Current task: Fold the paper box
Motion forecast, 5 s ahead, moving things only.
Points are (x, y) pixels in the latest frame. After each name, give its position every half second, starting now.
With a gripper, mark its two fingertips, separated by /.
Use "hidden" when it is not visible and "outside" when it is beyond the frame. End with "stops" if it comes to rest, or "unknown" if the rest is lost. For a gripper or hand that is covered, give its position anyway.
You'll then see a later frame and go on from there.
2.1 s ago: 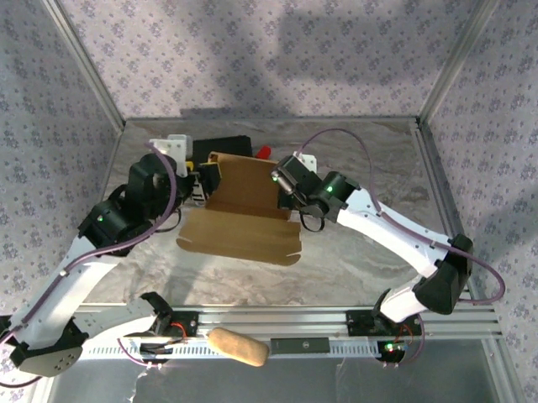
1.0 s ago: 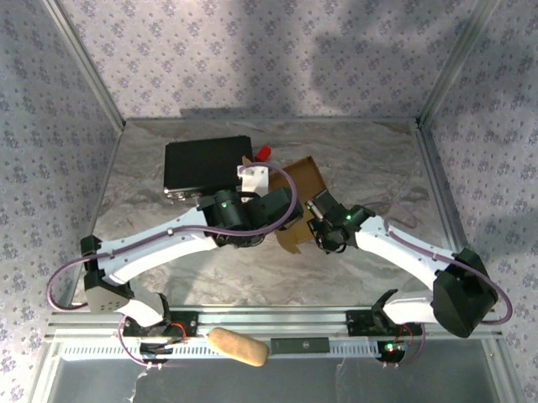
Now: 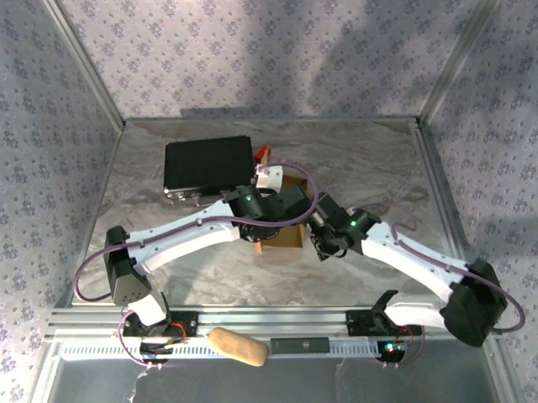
brown cardboard box: (280, 207) (272, 223) (256, 229) (259, 227) (259, 227) (259, 227) (259, 227) (257, 225) (257, 221) (257, 218) (257, 214)
robot's left gripper: (263, 197)/(263, 197) (266, 193)/(267, 193) (264, 206)/(264, 207) (256, 191)/(259, 208) (204, 184)/(220, 205) (198, 205)/(212, 218) (203, 209)/(212, 217) (208, 206)/(215, 210) (214, 207)/(218, 209) (218, 201)/(218, 201) (220, 195)/(220, 195)
robot's right gripper: (306, 226)/(317, 248) (332, 204)/(348, 225) (331, 206)/(349, 218) (318, 200)/(341, 201) (301, 201)/(319, 190) (299, 200)/(312, 191) (297, 200)/(308, 193) (294, 199)/(300, 195) (295, 199)/(297, 199) (294, 196)/(294, 196) (291, 194)/(291, 194)

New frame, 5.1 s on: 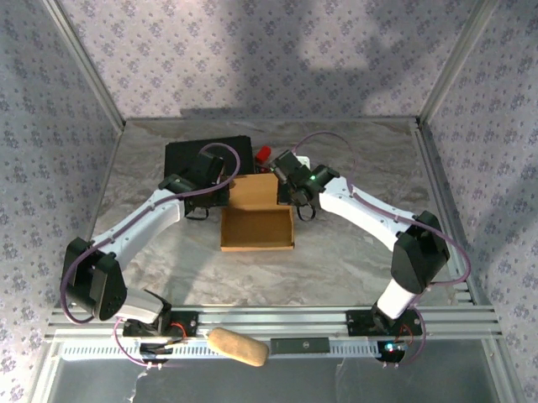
brown cardboard box: (257, 213) (257, 217) (257, 221) (257, 225) (258, 229) (258, 233) stops
robot's left gripper: (220, 195)/(221, 195) (220, 194)/(220, 194) (219, 197)/(220, 197) (221, 208)/(221, 208) (222, 220)/(223, 220) (225, 233)/(226, 233) (226, 248)/(228, 248) (221, 250)/(230, 249) (221, 249)/(238, 247) (222, 252)/(237, 251) (227, 250)/(243, 247)
robot's right gripper: (291, 195)/(291, 195) (288, 193)/(288, 193) (287, 197)/(288, 197) (289, 209)/(290, 209) (291, 220)/(292, 220) (294, 232)/(296, 232) (297, 244)/(301, 244) (285, 250)/(304, 248) (283, 257)/(304, 254) (287, 238)/(305, 237) (294, 204)/(308, 209)

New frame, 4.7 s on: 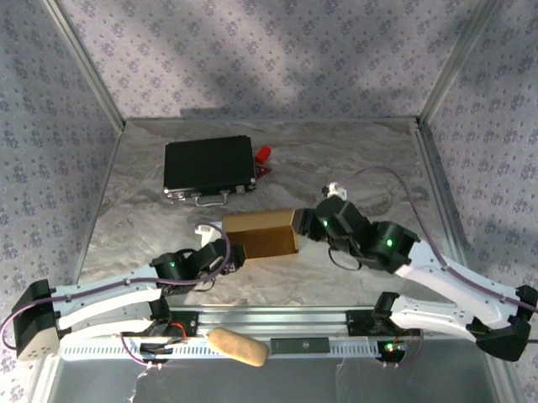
brown cardboard box: (260, 234) (260, 235) (260, 235) (261, 237) (261, 240) (261, 243) stops
robot's left gripper: (224, 252)/(240, 250) (222, 239)/(238, 234) (199, 226)/(214, 209) (221, 232)/(229, 224) (225, 235)/(229, 230) (223, 238)/(227, 234) (223, 242)/(227, 238) (222, 249)/(228, 245) (211, 260)/(222, 254) stops
robot's right gripper: (296, 217)/(312, 221) (296, 201)/(313, 208) (290, 204)/(305, 212) (288, 214)/(301, 221) (287, 225)/(297, 230) (294, 233)/(305, 239) (289, 243)/(296, 248) (292, 246)/(295, 247) (291, 244)/(294, 245) (298, 245)/(302, 248) (296, 249)/(302, 251)

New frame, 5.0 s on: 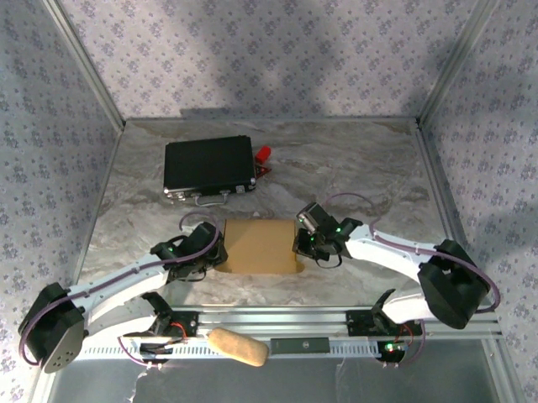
brown cardboard box: (260, 247) (261, 246) (261, 243) (261, 240) (261, 238) (259, 237) (260, 237) (258, 235) (255, 232) (259, 232) (256, 224)
robot's left gripper: (212, 259)/(222, 254) (215, 259)/(224, 255) (220, 260)/(228, 256) (220, 261)/(228, 257) (218, 262)/(227, 257) (213, 248)/(225, 240) (221, 250)/(230, 244) (222, 243)/(223, 242) (219, 236)/(219, 236) (223, 235)/(223, 235) (222, 231)/(222, 231)
robot's right gripper: (296, 249)/(302, 251) (299, 259)/(311, 265) (292, 257)/(302, 267) (299, 247)/(305, 256) (298, 246)/(299, 248) (297, 245)/(304, 253) (309, 224)/(323, 234) (291, 223)/(305, 231) (287, 219)/(299, 226) (286, 215)/(297, 223) (282, 219)/(291, 227)

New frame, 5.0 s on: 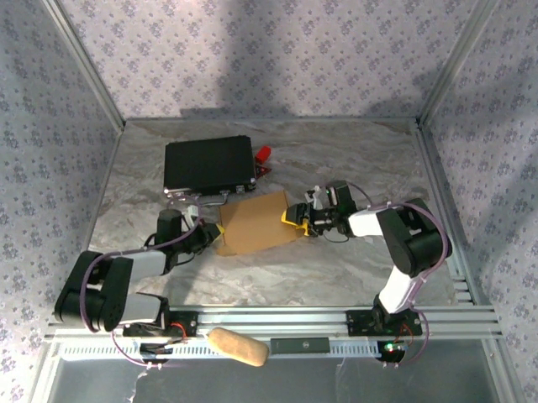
brown cardboard box: (256, 224) (256, 222) (259, 220) (262, 218) (263, 217) (264, 216) (260, 208) (250, 216) (244, 222) (242, 226) (244, 229)
robot's left gripper: (222, 231)/(222, 231) (221, 230)/(223, 228) (206, 222)/(218, 204) (217, 241)/(227, 215) (228, 235)/(233, 213) (226, 230)/(229, 217) (220, 220)/(222, 211) (210, 224)/(212, 215) (204, 232)/(207, 223) stops
robot's right gripper: (282, 219)/(291, 227) (280, 217)/(284, 222) (286, 212)/(289, 222) (289, 214)/(291, 224) (288, 213)/(290, 224) (289, 211)/(292, 228) (300, 204)/(310, 220) (299, 215)/(316, 212) (276, 229)/(291, 214) (256, 248)/(261, 215) (249, 235)/(249, 218)

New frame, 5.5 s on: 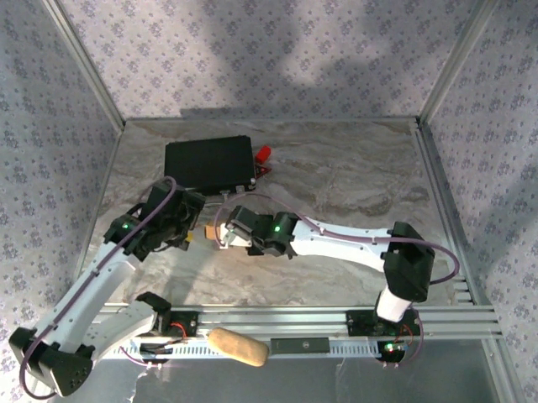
brown cardboard box: (245, 233) (255, 240) (255, 244) (256, 246) (257, 246) (258, 245) (261, 247) (263, 249) stops
robot's left gripper: (191, 233)/(202, 205) (204, 208)/(219, 208) (207, 225)/(218, 232) (208, 229)/(215, 235) (214, 234)/(215, 235) (217, 233)/(217, 233) (221, 234)/(221, 234) (222, 234)/(222, 234) stops
robot's right gripper: (254, 238)/(254, 225) (263, 249)/(264, 235) (263, 252)/(264, 238) (263, 253)/(264, 239) (264, 254)/(265, 240) (264, 253)/(266, 239) (265, 254)/(267, 240) (265, 255)/(268, 240) (264, 253)/(267, 238) (263, 252)/(266, 236) (262, 250)/(266, 232)

